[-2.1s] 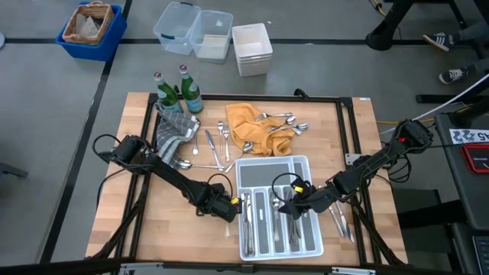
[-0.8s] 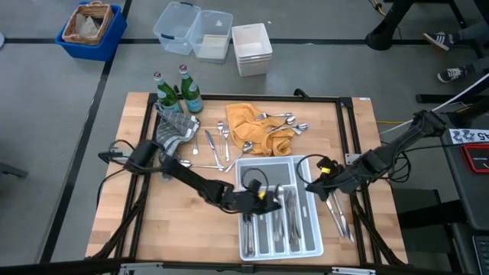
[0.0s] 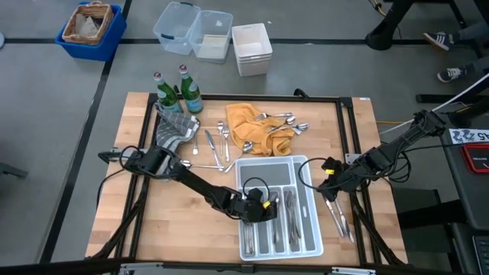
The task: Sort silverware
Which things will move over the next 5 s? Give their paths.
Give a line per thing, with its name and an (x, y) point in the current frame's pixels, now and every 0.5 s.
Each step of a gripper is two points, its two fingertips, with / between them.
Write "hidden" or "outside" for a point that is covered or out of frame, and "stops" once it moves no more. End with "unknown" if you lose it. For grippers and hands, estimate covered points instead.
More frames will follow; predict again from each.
robot's left gripper: (276, 216)/(276, 216) (275, 215)/(278, 215) (281, 213)/(284, 213) (271, 204)/(274, 207) (262, 198)/(265, 201) (261, 198)/(263, 201) (258, 196)/(261, 200) (250, 192)/(253, 196) (242, 189)/(245, 193) stops
robot's right gripper: (317, 191)/(319, 188) (319, 191)/(322, 187) (327, 199)/(330, 196) (329, 211)/(333, 208) (329, 215)/(334, 212) (329, 213)/(334, 210) (331, 212)/(331, 211) (331, 213)/(332, 213) (331, 214)/(331, 214) (327, 212)/(328, 211) (326, 211)/(330, 209)

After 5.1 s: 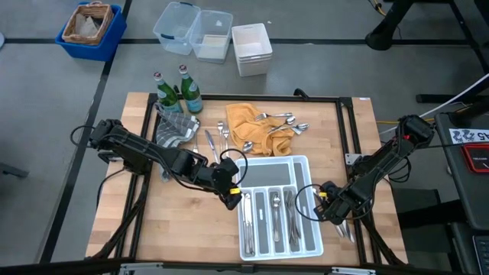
robot's left gripper: (238, 188)/(241, 192) (238, 188)/(241, 192) (239, 187)/(242, 191) (239, 186)/(242, 190) (239, 186)/(242, 190) (239, 186)/(242, 190) (239, 186)/(242, 190) (239, 186)/(242, 190) (239, 185)/(242, 190) (213, 170)/(216, 175) (208, 183)/(212, 185)
robot's right gripper: (326, 211)/(330, 209) (326, 213)/(331, 211) (327, 215)/(331, 212) (328, 213)/(330, 211) (326, 211)/(328, 210) (327, 211)/(329, 210) (333, 217)/(335, 216) (331, 216)/(332, 215) (327, 222)/(330, 220) (335, 218)/(338, 216) (334, 214)/(337, 212)

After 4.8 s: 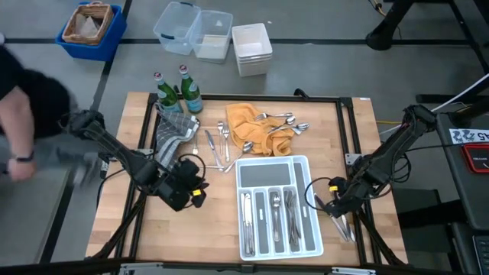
robot's right gripper: (336, 214)/(340, 212) (332, 212)/(336, 210) (329, 219)/(332, 216) (329, 219)/(333, 216) (328, 217)/(332, 214) (330, 214)/(331, 214) (330, 215)/(331, 214) (326, 211)/(328, 210) (329, 210)/(330, 209) (332, 214)/(333, 213) (323, 217)/(325, 216)

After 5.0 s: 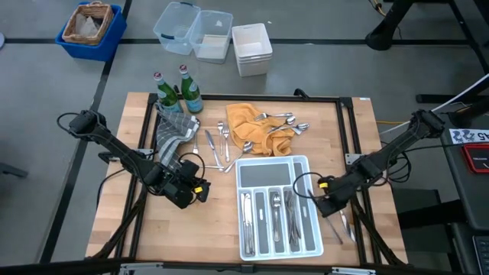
silver table knife: (325, 218) (305, 219) (281, 223) (256, 227) (249, 226) (249, 226) (249, 226) (254, 228) (261, 232) stops
robot's right gripper: (323, 217)/(325, 216) (298, 209)/(299, 209) (275, 222)/(276, 222) (253, 221)/(254, 221) (251, 219)/(252, 219) (252, 219)/(253, 218) (251, 218)/(252, 217) (252, 218)/(253, 217) (250, 218)/(254, 217) (256, 230)/(259, 227) (261, 231)/(264, 227)

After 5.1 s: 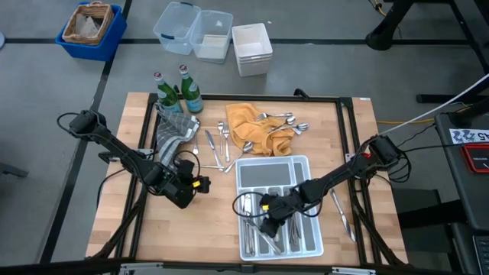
silver table knife: (262, 235) (262, 235) (262, 235) (262, 235) (262, 235) (262, 235) (256, 236) (250, 231) (248, 226) stops
robot's right gripper: (261, 232)/(264, 228) (261, 231)/(263, 226) (261, 233)/(263, 228) (260, 229)/(263, 223) (260, 232)/(263, 227) (259, 238)/(261, 233) (258, 241)/(259, 240) (247, 232)/(247, 232) (242, 221)/(244, 221) (243, 224)/(247, 222) (247, 213)/(251, 210)

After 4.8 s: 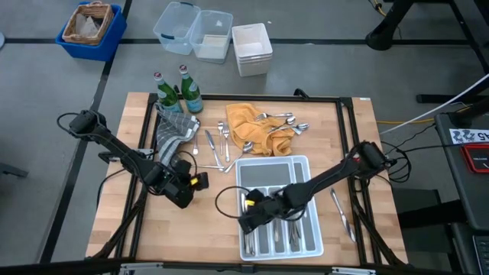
silver spoon: (200, 166) (200, 166) (200, 166) (200, 166) (201, 165) (203, 165) (204, 164) (205, 163) (204, 165) (206, 168) (223, 166)
robot's left gripper: (205, 183)/(209, 182) (198, 174)/(202, 171) (199, 166)/(203, 163) (195, 167)/(199, 163) (198, 166)/(201, 162) (198, 169)/(201, 165) (205, 169)/(208, 165) (202, 165)/(206, 161) (201, 168)/(205, 165) (202, 167)/(202, 167) (206, 164)/(207, 164)
robot's right gripper: (243, 222)/(248, 219) (255, 191)/(258, 187) (273, 157)/(274, 151) (275, 146)/(277, 140) (275, 143)/(277, 137) (275, 143)/(276, 137) (275, 143)/(277, 137) (275, 143)/(277, 137) (276, 143)/(277, 137) (280, 144)/(282, 138) (284, 145)/(285, 139)

